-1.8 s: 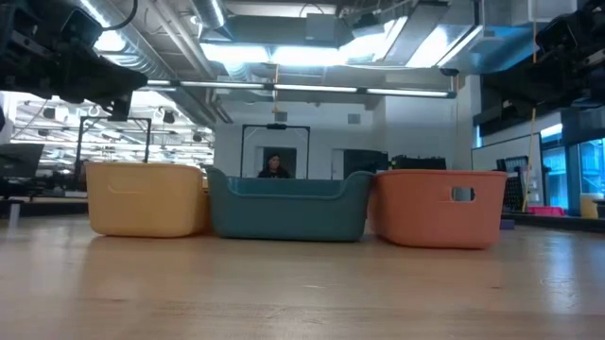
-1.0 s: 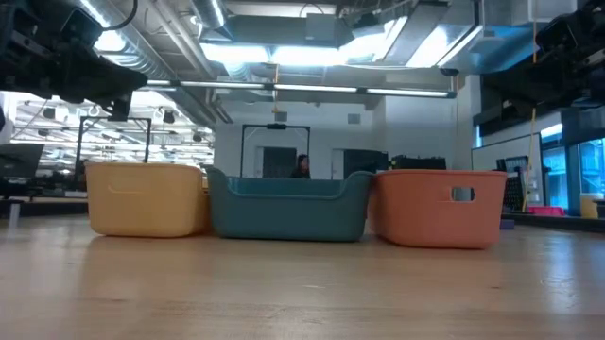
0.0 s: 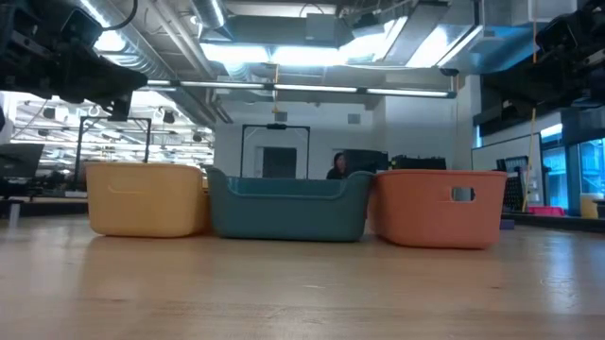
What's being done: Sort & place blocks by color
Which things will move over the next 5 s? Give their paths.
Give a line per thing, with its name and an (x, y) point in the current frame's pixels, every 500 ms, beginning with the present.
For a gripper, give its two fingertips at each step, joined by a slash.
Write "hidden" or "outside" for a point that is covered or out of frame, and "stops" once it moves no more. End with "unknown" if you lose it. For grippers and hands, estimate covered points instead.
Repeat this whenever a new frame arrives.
robot's left gripper: (146, 81)/(146, 81) (146, 81)/(146, 81) (146, 81)/(146, 81) (146, 81)/(146, 81) (136, 70)/(136, 70) (162, 30)/(160, 26) (173, 93)/(178, 79) (162, 154)/(153, 148) (168, 190)/(148, 187) (166, 205)/(142, 207) (161, 213)/(137, 218)

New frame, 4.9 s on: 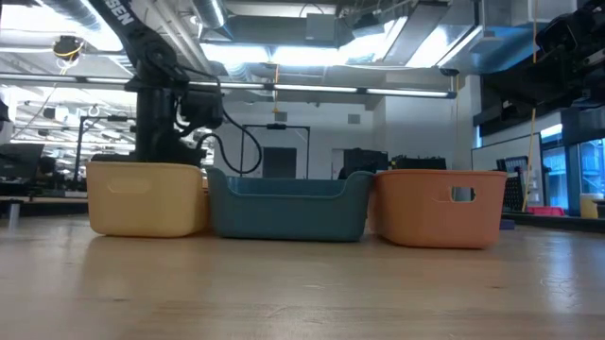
orange block: hidden hidden hidden (254, 17) (254, 14) (254, 9) (254, 3) (253, 1) (257, 6) (281, 2) (281, 2)
robot's left gripper: (162, 213)/(137, 217) (153, 214)/(142, 217) (237, 107)/(239, 104) (260, 19)/(263, 3) (261, 13)/outside (262, 11)/outside outside outside (268, 5)/outside outside outside
robot's right gripper: (485, 79)/(482, 81) (485, 79)/(482, 80) (485, 79)/(482, 80) (485, 79)/(482, 81) (485, 79)/(482, 80) (488, 42)/(485, 46) outside outside outside outside outside

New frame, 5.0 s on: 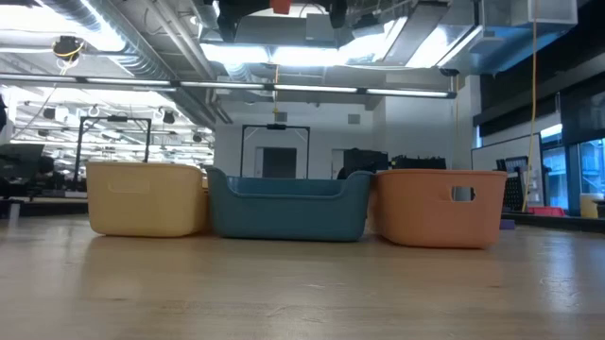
orange block: (281, 2) (283, 4) (356, 12) (384, 6) (406, 33) (419, 108) (433, 181) hidden hidden hidden hidden
robot's left gripper: outside outside (241, 6)/outside outside stops
robot's right gripper: outside outside outside outside outside/(387, 0) (392, 150)/(400, 158) (394, 194)/(413, 197) (394, 204)/(416, 208) (391, 195)/(420, 201) (422, 66)/(433, 82) outside

